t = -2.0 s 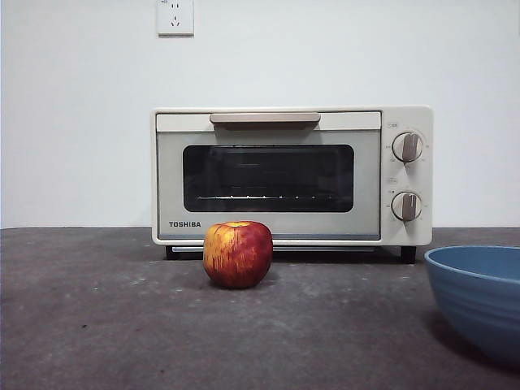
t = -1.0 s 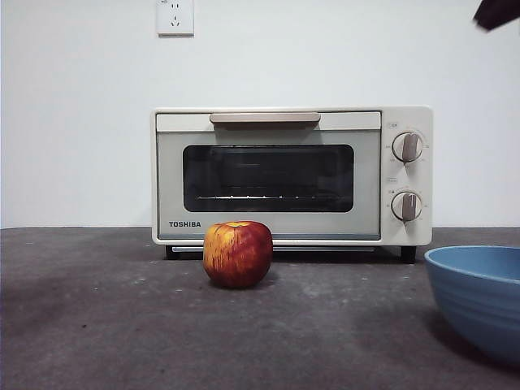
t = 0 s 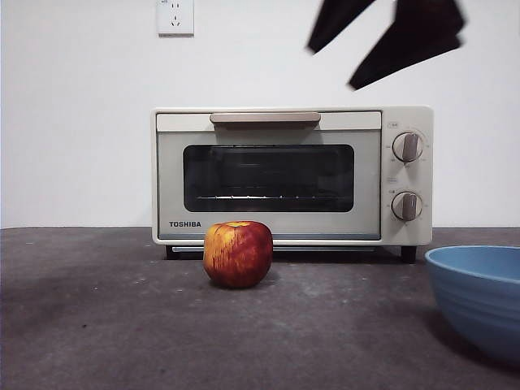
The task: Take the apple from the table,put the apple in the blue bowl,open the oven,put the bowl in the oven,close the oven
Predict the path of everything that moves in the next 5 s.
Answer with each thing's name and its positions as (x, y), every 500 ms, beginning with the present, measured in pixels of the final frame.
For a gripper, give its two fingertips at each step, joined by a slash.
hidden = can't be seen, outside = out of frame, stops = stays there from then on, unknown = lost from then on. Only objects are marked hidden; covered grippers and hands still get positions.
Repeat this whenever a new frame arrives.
red and yellow apple: (238, 254) (238, 254) (238, 254) (238, 255) (242, 257) (262, 260) (320, 97) (483, 100) (510, 270) (509, 286) (505, 286)
right gripper: (310, 50)/(352, 87) (243, 134)/(286, 154) (210, 201)/(257, 207) (203, 237)/(258, 233) (206, 249)/(263, 239) (227, 255)/(280, 239) (278, 87)/(347, 81) (436, 90)/(517, 77) (473, 262)/(518, 260) (465, 282)/(518, 279) (454, 248)/(517, 249)

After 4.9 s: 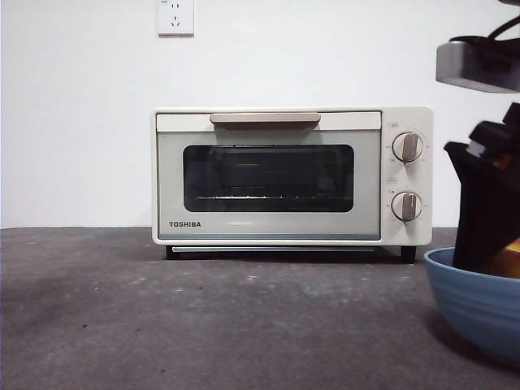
oven door with glass window: (269, 175) (269, 175) (269, 175) (269, 175) (269, 176) (268, 185) (266, 207) (265, 236) (265, 253) stops
left gripper: outside (54, 15)/(58, 8) (187, 28)/(191, 23) (231, 89)/(234, 84) (256, 113)/(260, 109) (269, 142)/(274, 137) (274, 180)/(280, 175) outside outside outside outside
right gripper: (457, 272)/(518, 272) (433, 78)/(494, 89) outside outside outside outside outside outside outside outside outside

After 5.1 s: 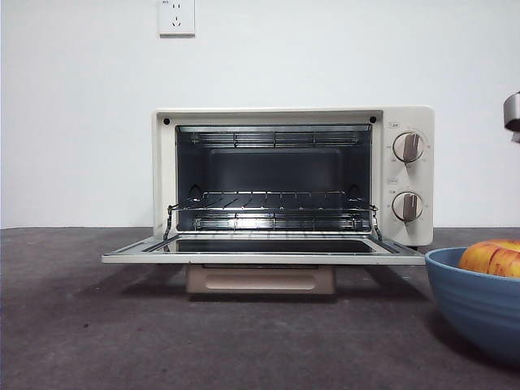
red and yellow apple: (505, 286) (500, 284) (446, 214) (366, 164) (326, 163) (318, 171) (315, 171) (313, 168) (304, 166) (293, 170) (297, 171)
blue bowl: (505, 304) (500, 302) (450, 230) (369, 177) (326, 171) (316, 179) (313, 182) (310, 180) (304, 176) (300, 180) (303, 181)
right gripper: outside outside (471, 172)/(486, 175) (413, 167)/(424, 169) (365, 169)/(372, 171) (351, 173)/(361, 179) (341, 167)/(358, 179) (339, 165)/(355, 175) (335, 162)/(347, 172) (322, 149)/(347, 164) (350, 90)/(380, 98)

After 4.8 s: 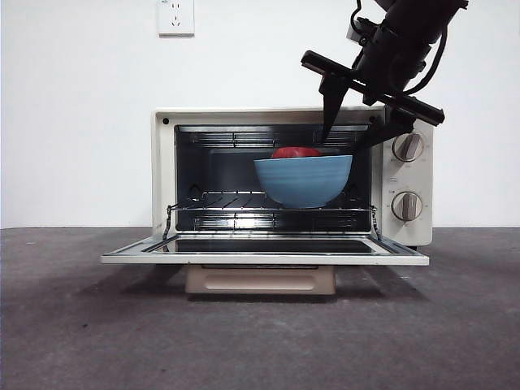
oven door with glass window: (265, 253) (265, 253) (265, 253) (266, 249) (268, 212) (269, 175) stops
left gripper: outside (55, 93)/(62, 87) (93, 213)/(99, 207) (123, 276)/(129, 269) (145, 225)/(149, 219) (161, 155)/(164, 151) (144, 88)/(148, 84) (83, 23)/(88, 16) (56, 11)/(62, 3) (56, 11)/(62, 3) outside
right gripper: (323, 142)/(353, 152) (384, 26)/(414, 32) outside outside outside outside outside outside outside outside outside

